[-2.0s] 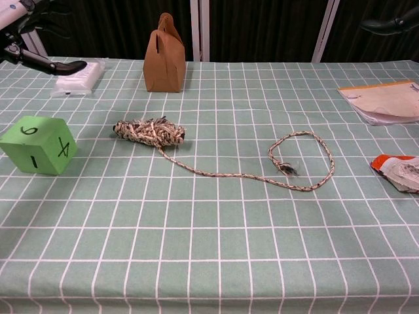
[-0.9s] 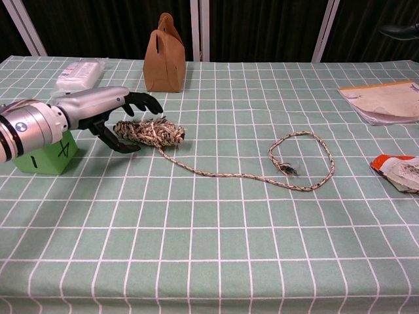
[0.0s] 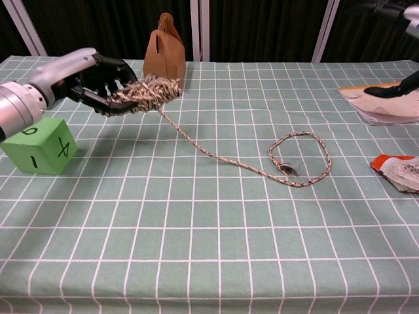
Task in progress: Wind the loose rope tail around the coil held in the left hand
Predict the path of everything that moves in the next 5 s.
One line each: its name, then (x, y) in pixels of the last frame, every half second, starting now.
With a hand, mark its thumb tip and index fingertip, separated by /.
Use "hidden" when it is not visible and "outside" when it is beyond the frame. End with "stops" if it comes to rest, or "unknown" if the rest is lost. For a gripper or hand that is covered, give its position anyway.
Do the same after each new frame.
beige speckled rope coil: (146, 96) (129, 86) (126, 87) (125, 91) (126, 93) (125, 95) (124, 96) (121, 92) (123, 68) (156, 48) (199, 71)
left robot hand: (137, 104)/(136, 84) (120, 96)/(118, 74) (117, 96)/(114, 75) (117, 99)/(115, 79) (117, 102)/(115, 81) (116, 104)/(114, 83) (115, 105)/(113, 84) (113, 100)/(111, 80) (115, 78)/(109, 56) (144, 61)/(139, 34) (189, 82)/(186, 56)
right robot hand: (365, 91)/(342, 33) (322, 148)/(295, 112) (310, 157)/(268, 125) (293, 165)/(260, 142) (281, 165)/(263, 152) (277, 167)/(265, 158) (272, 167)/(268, 161) (269, 154)/(268, 149) (274, 106)/(273, 100) (273, 18)/(272, 17) (202, 0)/(201, 0)

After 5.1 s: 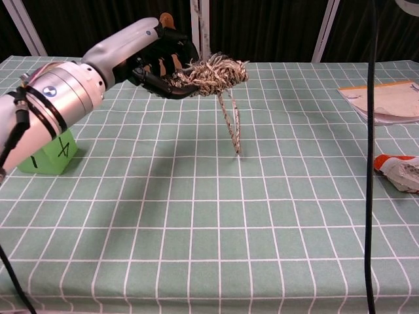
beige speckled rope coil: (208, 77) (163, 53) (125, 36) (88, 15) (87, 9) (133, 29) (192, 74) (202, 76) (182, 55) (139, 32) (133, 16)
left robot hand: (198, 88)/(196, 63) (161, 62)/(150, 42) (124, 45)/(110, 28) (89, 17)/(71, 7) (85, 0)/(65, 0) (125, 28)/(112, 17) (178, 86)/(176, 58) (195, 87)/(188, 62) (181, 63)/(168, 43) (140, 37)/(124, 25) (134, 15)/(115, 6)
right robot hand: (185, 0)/(183, 0) (135, 0)/(134, 0) (140, 0)/(139, 0) outside outside outside (268, 0)/(267, 0) (177, 0)/(176, 0) (153, 0)/(151, 0) (247, 2)/(246, 3) (334, 9)/(331, 14)

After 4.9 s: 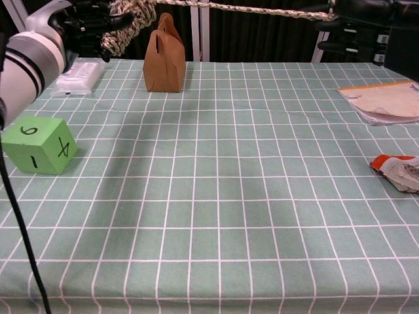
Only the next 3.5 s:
beige speckled rope coil: (131, 18) (139, 9) (177, 17) (212, 47) (214, 58) (197, 51) (175, 31) (165, 17)
left robot hand: (132, 18)/(114, 7) (140, 4)/(122, 2) (167, 29)/(155, 8) (197, 66)/(192, 33) (202, 75)/(196, 44) (191, 64)/(180, 39) (173, 40)/(158, 18) (165, 23)/(148, 3)
right robot hand: (331, 9)/(327, 14) (350, 7)/(347, 12) (286, 2)/(284, 4) (197, 0)/(195, 0) (150, 0)/(148, 0) (148, 5)/(144, 1) (172, 3)/(167, 1) (204, 26)/(203, 16)

